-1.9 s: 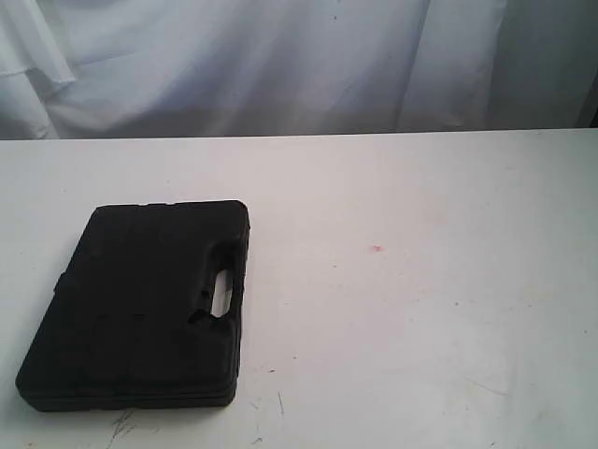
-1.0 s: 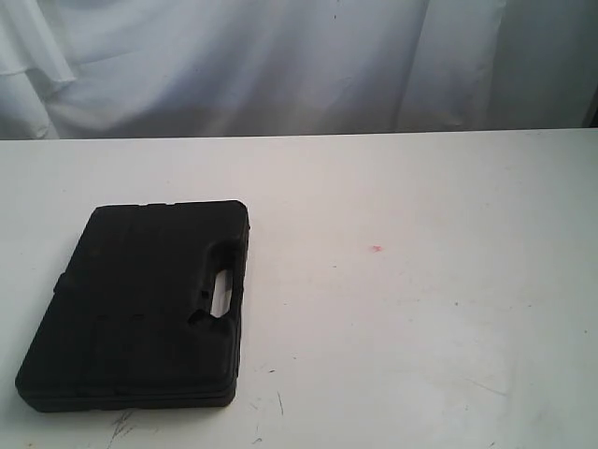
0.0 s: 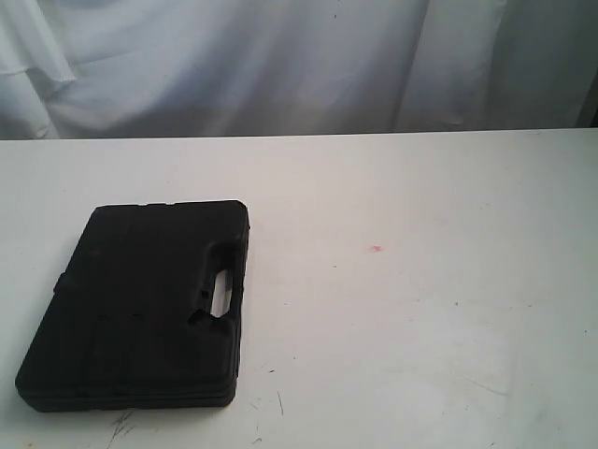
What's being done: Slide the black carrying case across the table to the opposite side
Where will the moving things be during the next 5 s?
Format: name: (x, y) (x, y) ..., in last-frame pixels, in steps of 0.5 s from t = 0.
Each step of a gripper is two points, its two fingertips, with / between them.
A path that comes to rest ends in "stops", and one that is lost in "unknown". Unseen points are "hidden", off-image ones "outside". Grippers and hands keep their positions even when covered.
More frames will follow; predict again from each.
black carrying case: (145, 304) (145, 304) (145, 304) (145, 304) (146, 304) (173, 300) (238, 296) (298, 293) stops
robot's left gripper: outside (106, 201)/(106, 201) (222, 239)/(228, 239) (222, 271)/(256, 269) (234, 286)/(259, 284) (258, 283)/(270, 281) (326, 277)/(337, 275) (379, 275)/(390, 272) (371, 269)/(393, 264) (363, 186)/(367, 186) (305, 147)/(305, 147)

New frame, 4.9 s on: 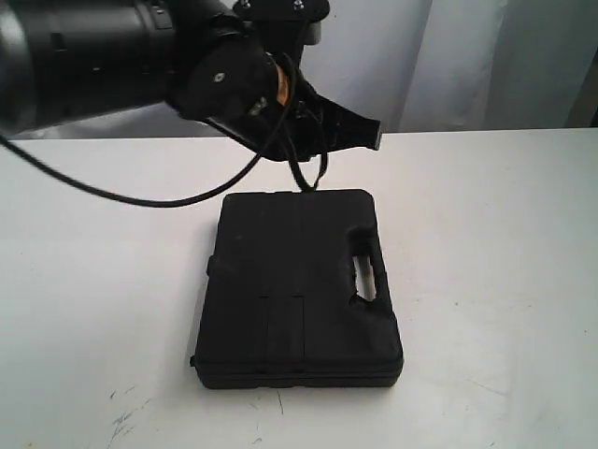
robot's left gripper: (317, 148)/(317, 148) (241, 185)/(241, 185) (206, 185)/(206, 185) (170, 231)/(170, 231) outside outside outside outside outside stops

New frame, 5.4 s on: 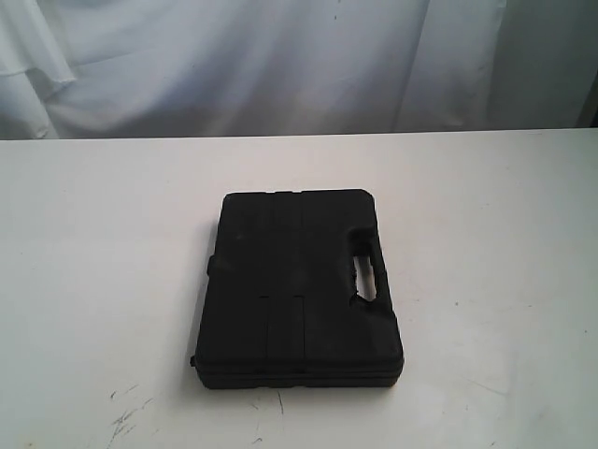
black carrying case: (299, 290) (299, 290) (299, 290) (299, 290) (299, 290) (299, 290) (299, 290) (305, 291) (347, 296) (422, 289) (441, 286)
robot's right gripper: outside outside outside outside (569, 298)/(569, 298) (465, 236)/(465, 236) (361, 237)/(392, 239) (354, 254)/(382, 255) (408, 267)/(422, 266) (479, 265)/(494, 263) (513, 261)/(527, 260)

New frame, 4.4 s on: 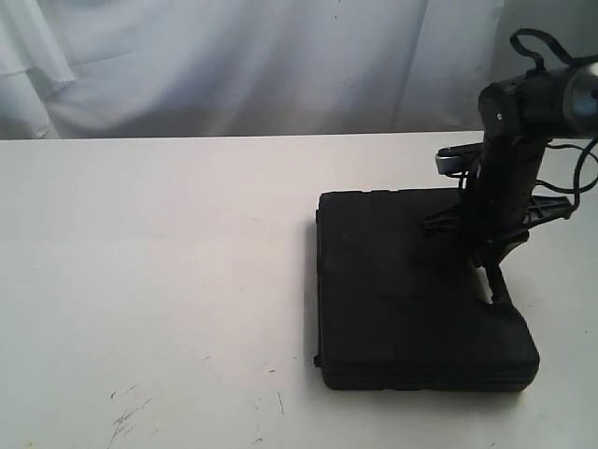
black carrying case: (418, 290) (437, 287) (457, 283) stops
robot's right gripper: (473, 265)/(488, 263) (510, 262)/(525, 260) (513, 263)/(527, 261) (512, 259)/(528, 257) (515, 221)/(541, 220) (555, 95)/(555, 95) outside outside outside outside outside

